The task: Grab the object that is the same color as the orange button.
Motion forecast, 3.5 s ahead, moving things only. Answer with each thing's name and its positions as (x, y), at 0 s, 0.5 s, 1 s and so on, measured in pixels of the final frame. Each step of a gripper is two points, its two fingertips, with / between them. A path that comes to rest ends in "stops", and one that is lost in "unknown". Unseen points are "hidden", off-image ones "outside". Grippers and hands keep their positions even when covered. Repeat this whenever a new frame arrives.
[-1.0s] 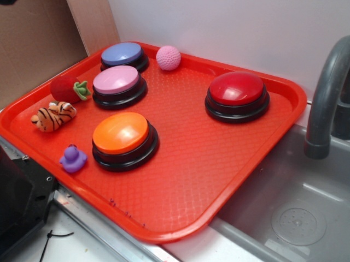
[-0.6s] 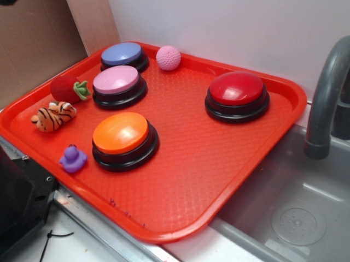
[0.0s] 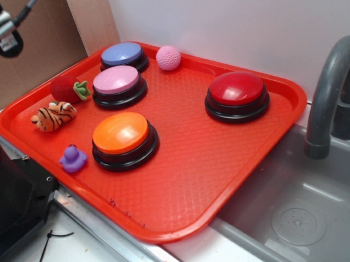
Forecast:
orange striped plush tiger: (54, 116) (54, 116) (54, 116) (54, 116) (52, 116) (50, 109) (50, 86) (66, 50)
robot's right gripper: outside/(19, 49) (15, 79)/(40, 92) (27, 99)/(57, 115) (36, 108)/(66, 124) (42, 113)/(60, 123) (42, 114)/(53, 121) (46, 86)/(56, 91) (67, 45)/(77, 47)

